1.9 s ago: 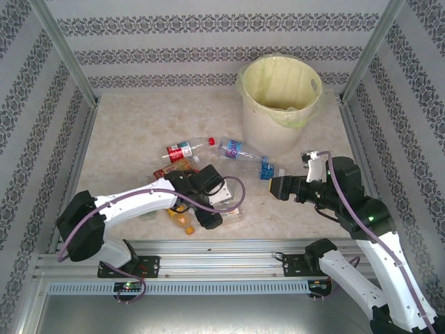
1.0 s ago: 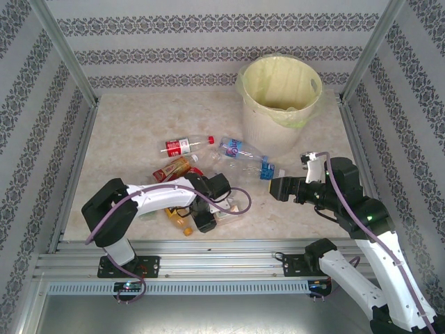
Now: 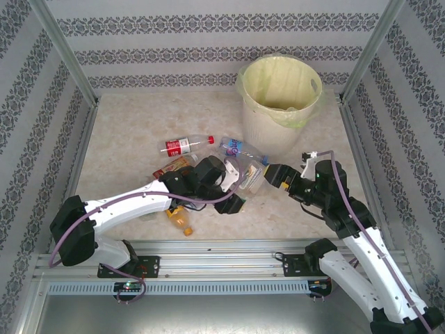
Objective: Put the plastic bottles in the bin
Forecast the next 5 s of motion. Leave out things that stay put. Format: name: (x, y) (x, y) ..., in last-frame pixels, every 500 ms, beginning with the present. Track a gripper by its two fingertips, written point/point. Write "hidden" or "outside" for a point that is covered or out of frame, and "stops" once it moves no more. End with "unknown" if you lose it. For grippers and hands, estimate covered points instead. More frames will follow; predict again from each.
clear bottle with green neck band: (250, 182) (253, 181) (255, 176) (266, 154) (275, 116) (282, 79) (283, 81) (280, 103) hidden hidden hidden
robot's left gripper: (236, 199)/(242, 205) (242, 197)/(247, 202) (242, 197)/(248, 202) (241, 181)/(257, 196) (235, 136)/(252, 151) (211, 116)/(227, 131) (209, 121)/(226, 137) (211, 127)/(228, 141) (211, 129)/(229, 143) (209, 137)/(226, 155) (208, 141)/(225, 160)
robot's right gripper: (265, 171)/(280, 181) (255, 165)/(268, 174) (254, 165)/(264, 172) (264, 149)/(274, 154) (274, 106)/(287, 110) (285, 58)/(301, 61) (284, 60)/(300, 60) (273, 78)/(295, 78) (269, 85)/(293, 85) (256, 132)/(279, 132) (251, 167)/(274, 161)

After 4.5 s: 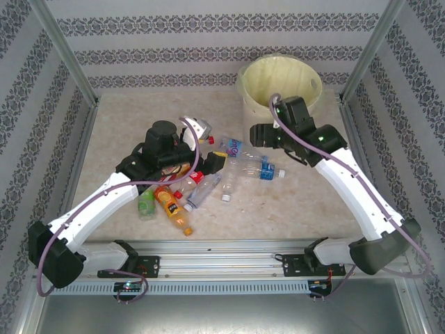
blue-label bottle with white cap: (257, 170) (257, 170) (257, 170) (257, 171) (258, 174) (259, 178) (260, 160) (260, 132) (261, 103) (280, 77) (275, 97)
robot's left gripper: (209, 137)/(226, 155) (208, 141)/(225, 160) (208, 143)/(225, 163) (208, 143)/(225, 163) (209, 144)/(225, 163) (209, 144)/(225, 163) (208, 143)/(225, 162) (212, 138)/(225, 157) (206, 129)/(218, 146) stops
robot's right gripper: (256, 133)/(278, 133) (251, 167)/(274, 161) (251, 176)/(272, 164) (247, 172)/(266, 158) (250, 182)/(267, 169) (252, 182)/(265, 175) (252, 168)/(265, 164) (248, 144)/(262, 140) (251, 99)/(266, 96) (278, 67)/(293, 69) (274, 71)/(298, 74)

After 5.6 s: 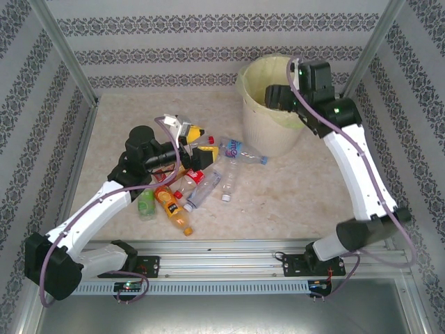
unlabelled clear bottle with white cap: (229, 180) (229, 180) (229, 180) (229, 180) (229, 180) (231, 178) (240, 165) (257, 135) (272, 106) (282, 82) (284, 83)
robot's left gripper: (204, 132)/(217, 149) (197, 146)/(211, 164) (195, 156)/(208, 174) (195, 155)/(208, 174) (194, 155)/(208, 173) (194, 158)/(208, 175) (195, 158)/(208, 176) (195, 155)/(208, 172) (193, 150)/(206, 168) stops
robot's right gripper: (272, 93)/(298, 95) (255, 139)/(278, 141) (235, 159)/(256, 161) (227, 169)/(247, 173) (224, 173)/(242, 177) (226, 169)/(241, 173) (230, 164)/(242, 164) (242, 137)/(256, 135) (271, 92)/(287, 91) (282, 63)/(297, 65) (286, 67)/(299, 69)

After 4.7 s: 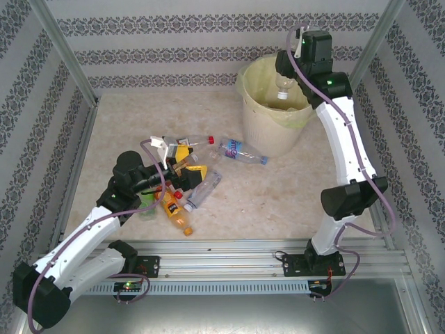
unlabelled clear bottle with white cap: (286, 72) (284, 91) (280, 103) (274, 105) stops
bluish clear bottle with wide cap: (204, 190) (204, 190) (204, 190) (204, 190) (204, 190) (204, 190) (204, 190) (204, 190) (210, 190) (226, 185) (244, 179)
robot's left gripper: (193, 149)/(206, 167) (192, 151)/(206, 167) (190, 151)/(205, 167) (181, 152)/(200, 163) (165, 177)/(188, 179) (173, 190)/(194, 193) (190, 188)/(206, 195) (192, 193)/(206, 200) (197, 195)/(208, 201) (221, 185)/(230, 190) (239, 186)/(244, 190)
robot's right gripper: (284, 58)/(298, 59) (285, 76)/(298, 78) (277, 89)/(292, 91) (273, 88)/(294, 92) (269, 110)/(290, 112) (249, 164)/(267, 162) (255, 180)/(271, 181) (255, 182)/(271, 183) (256, 183)/(272, 185) (253, 175)/(267, 182) (247, 162)/(258, 170)

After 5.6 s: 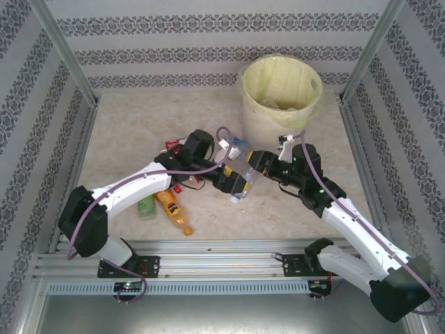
bluish clear bottle with wide cap: (248, 177) (269, 152) (288, 121) (305, 91) (313, 76) (310, 69) (300, 71) (289, 87) (275, 98) (266, 98) (266, 98)
robot's left gripper: (237, 178)/(248, 186) (235, 151)/(248, 162) (230, 135)/(243, 146) (225, 131)/(238, 143) (223, 132)/(236, 146) (222, 132)/(235, 147) (220, 130)/(235, 146) (220, 133)/(234, 148) (218, 135)/(233, 150) (215, 135)/(232, 149) (181, 150)/(206, 158)
robot's right gripper: (247, 157)/(254, 161) (262, 140)/(270, 143) (289, 100)/(299, 103) (304, 72)/(316, 75) (311, 56)/(324, 59) (308, 50)/(321, 52) (299, 46)/(312, 47) (280, 67)/(292, 68) (266, 86)/(281, 87) (267, 81)/(288, 83) (259, 100)/(281, 100)

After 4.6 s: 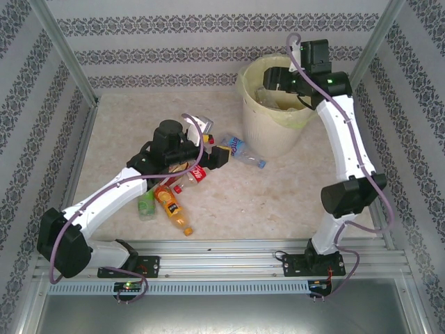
green-label bottle: (147, 201) (147, 201) (147, 201) (147, 201) (147, 201) (147, 201) (146, 200) (144, 196) (171, 165) (204, 126) (232, 135)
robot's left gripper: (212, 136)/(230, 150) (171, 160)/(196, 165) (131, 193)/(159, 189) (127, 204)/(152, 197) (131, 214)/(154, 209) (133, 215)/(155, 209) (138, 215)/(157, 211) (140, 213)/(153, 209) (143, 175)/(155, 172) (198, 143)/(209, 145) (236, 150)/(242, 156)
robot's right gripper: (268, 79)/(290, 81) (252, 112)/(274, 111) (239, 158)/(258, 153) (237, 170)/(254, 164) (241, 172)/(259, 167) (244, 175)/(262, 170) (244, 175)/(262, 171) (244, 176)/(262, 171) (242, 174)/(259, 172) (253, 160)/(271, 162) (256, 151)/(276, 155)

